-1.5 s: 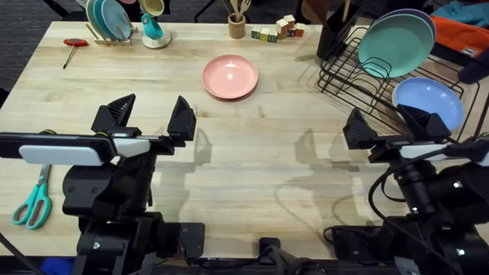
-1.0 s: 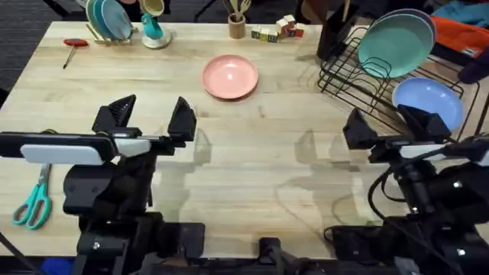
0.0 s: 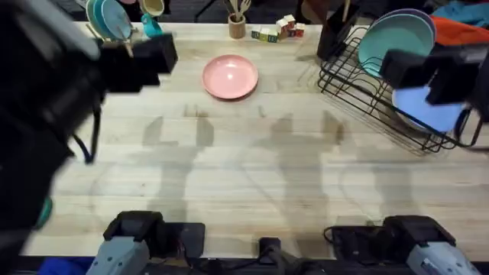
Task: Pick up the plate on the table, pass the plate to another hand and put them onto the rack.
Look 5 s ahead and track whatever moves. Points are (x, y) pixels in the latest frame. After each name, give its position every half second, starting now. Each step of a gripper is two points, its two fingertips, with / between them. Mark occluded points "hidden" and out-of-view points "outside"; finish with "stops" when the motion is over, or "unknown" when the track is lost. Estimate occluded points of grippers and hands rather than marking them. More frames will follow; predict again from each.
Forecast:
robot's left gripper: (101, 38)/(156, 36) (112, 22)/(164, 25) (118, 24)/(168, 27) (134, 17)/(179, 19) (161, 49)/(196, 47) (174, 75)/(204, 73) (178, 82)/(206, 78) (178, 83)/(206, 78) (180, 83)/(206, 80) (197, 81)/(198, 81) (211, 83)/(211, 83)
robot's right gripper: (395, 47)/(451, 42) (399, 15)/(456, 10) (398, 16)/(455, 12) (399, 13)/(456, 9) (399, 13)/(456, 9) (398, 14)/(455, 9) (398, 13)/(455, 9) (389, 20)/(442, 16) stops

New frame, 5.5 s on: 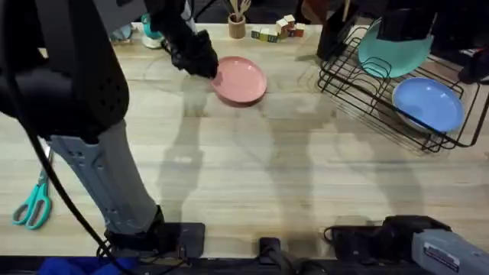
pink plate: (238, 79) (247, 63) (254, 48) (261, 32) (267, 27) (269, 28) (268, 29) (267, 30) (266, 33) (272, 35) (301, 22)
robot's left gripper: (212, 74)/(212, 74) (218, 55)/(218, 55) (225, 38)/(225, 38) (226, 12)/(226, 12) (228, 5)/(228, 5) (230, 5)/(230, 5) (230, 5)/(230, 5) (230, 5)/(230, 5) (227, 7)/(231, 4) (212, 16)/outside outside
robot's right gripper: (388, 21)/(441, 17) (388, 20)/(441, 16) (388, 12)/(440, 7) (369, 4)/(411, 6) outside/(385, 6) (302, 14)/(332, 28) (291, 26)/(315, 37) (302, 30)/(305, 32) (304, 29)/(304, 29) (304, 24)/(304, 24) (312, 19)/(313, 19)

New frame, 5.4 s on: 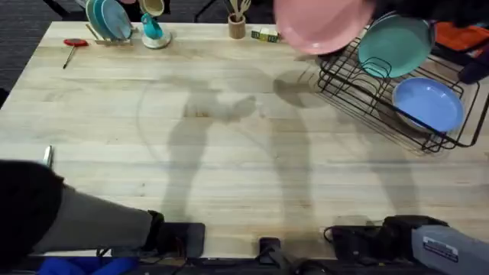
pink plate: (324, 12) (391, 6) (448, 2) (455, 8) (439, 23) (425, 31) (406, 37) (394, 44) (386, 56) stops
robot's right gripper: outside outside outside outside outside outside (436, 9)/(436, 9) (422, 16)/(422, 16) (410, 34)/(411, 33) (395, 46)/(431, 15) (413, 30)/outside

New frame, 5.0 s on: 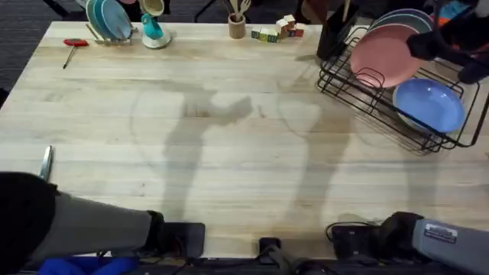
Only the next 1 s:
robot's right gripper: (413, 30)/outside (440, 13)/outside outside/(486, 4)

